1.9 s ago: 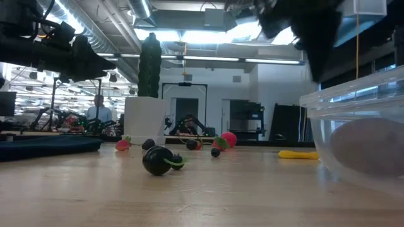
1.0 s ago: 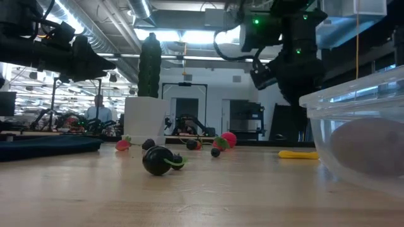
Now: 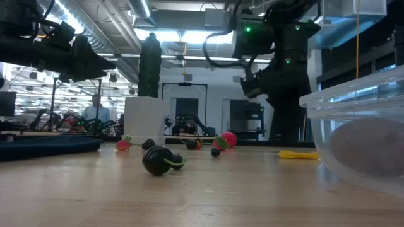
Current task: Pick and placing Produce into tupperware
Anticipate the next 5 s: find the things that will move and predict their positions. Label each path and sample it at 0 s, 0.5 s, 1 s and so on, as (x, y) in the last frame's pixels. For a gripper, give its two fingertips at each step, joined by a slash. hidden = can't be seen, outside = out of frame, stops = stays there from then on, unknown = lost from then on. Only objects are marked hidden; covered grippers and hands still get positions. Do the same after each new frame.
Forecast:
yellow baby corn: (300, 154) (300, 154) (300, 154) (305, 145) (333, 97) (350, 69) hidden hidden hidden hidden hidden
robot's right gripper: (282, 140)/(285, 140) (294, 156)/(294, 153) (296, 158)/(296, 156) (297, 157)/(297, 157) (289, 101)/(289, 101) outside outside outside outside (322, 64)/(320, 83) (225, 68)/(221, 76)

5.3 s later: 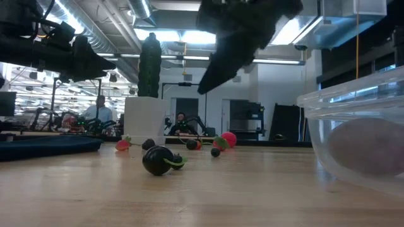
small dark blueberry: (215, 152) (215, 152) (215, 152) (215, 152) (215, 152) (214, 126) hidden hidden hidden hidden hidden
robot's right gripper: (200, 86)/(198, 91) (207, 122)/(205, 122) (212, 127)/(210, 127) (210, 146)/(208, 144) (211, 154)/(210, 152) (208, 136)/(208, 136) (255, 43)/(255, 48) outside outside outside (332, 51)/(331, 63)

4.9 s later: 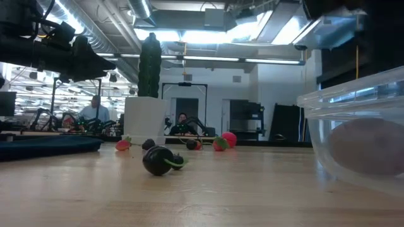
robot's right gripper: (371, 70)/(369, 84) (255, 48)/(258, 46) (218, 80)/(225, 79) (213, 93)/(221, 95) (214, 95)/(224, 98) (211, 93)/(227, 99) (206, 117)/(223, 119) (203, 136)/(221, 135) (206, 144)/(223, 143) (211, 146)/(221, 146) (213, 147)/(220, 147)

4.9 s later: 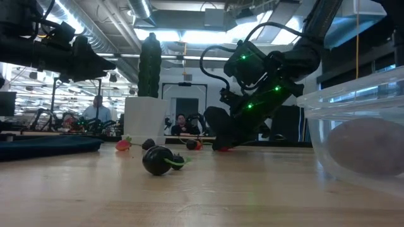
red strawberry with green leaves: (222, 144) (217, 118) (321, 76) (383, 50) hidden hidden hidden hidden hidden hidden hidden
robot's right gripper: (213, 147)/(220, 147) (204, 115)/(209, 119) (304, 55)/(304, 74) (403, 85)/outside outside outside outside outside outside (280, 57)/(282, 61) (235, 79)/(232, 80)

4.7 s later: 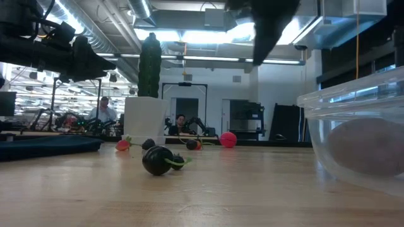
robot's right gripper: (253, 65)/(254, 65) (228, 84)/(222, 80) (217, 80)/(219, 76) (214, 78)/(217, 74) (215, 79)/(218, 75) (222, 109)/(223, 108) (225, 127)/(224, 126) (226, 132)/(225, 131) stops

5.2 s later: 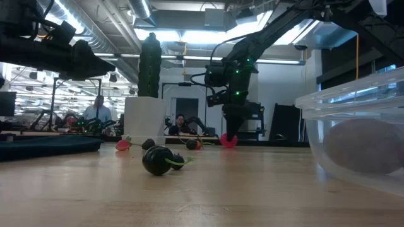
round pinkish-red fruit: (229, 140) (232, 128) (275, 79) (317, 30) hidden hidden hidden hidden hidden hidden hidden
robot's right gripper: (226, 135)/(225, 133) (228, 121)/(228, 121) (240, 70)/(243, 76) (288, 10)/(294, 25) outside outside outside outside outside outside (289, 32)/(267, 54)

